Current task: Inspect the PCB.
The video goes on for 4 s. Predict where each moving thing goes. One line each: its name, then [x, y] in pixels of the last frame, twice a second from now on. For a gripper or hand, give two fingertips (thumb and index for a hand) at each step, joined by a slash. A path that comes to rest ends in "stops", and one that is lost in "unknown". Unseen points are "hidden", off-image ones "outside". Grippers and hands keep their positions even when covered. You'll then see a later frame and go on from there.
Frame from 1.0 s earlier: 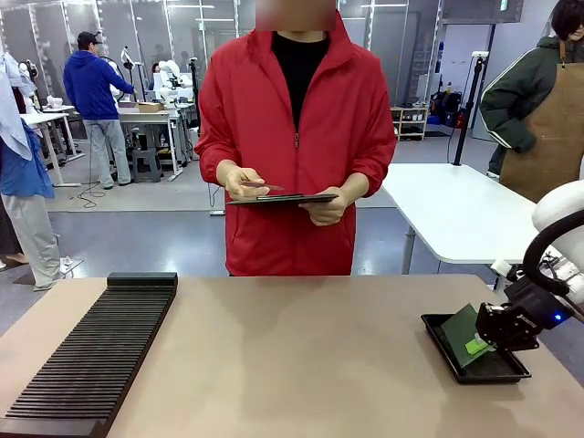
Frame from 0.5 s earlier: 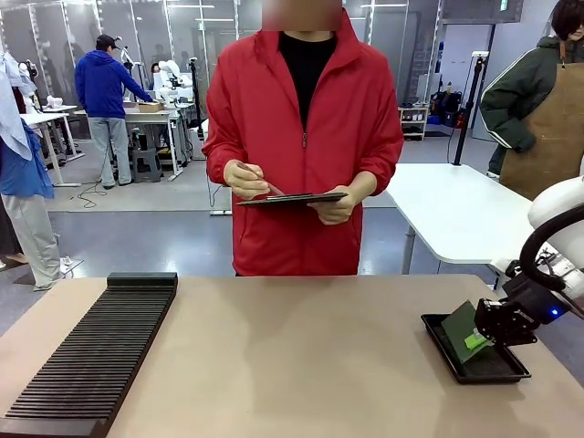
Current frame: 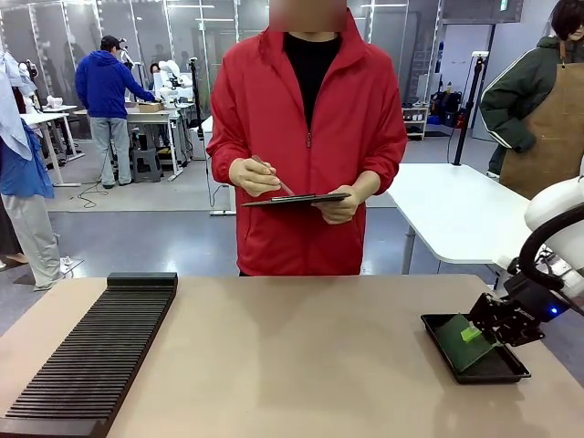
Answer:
hand on the left: [274, 171]/[278, 183] [268, 170]/[273, 182] [264, 170]/[270, 181] [272, 169]/[277, 179] [280, 168]/[284, 177] [283, 169]/[287, 176] [274, 172]/[278, 179] [289, 173]/[292, 181] [303, 177]/[304, 184]
robot's right gripper: [490, 351]/[459, 331] [499, 340]/[465, 321] [503, 335]/[468, 315] [503, 335]/[468, 315] [503, 335]/[468, 315] [531, 326]/[501, 296] outside outside outside

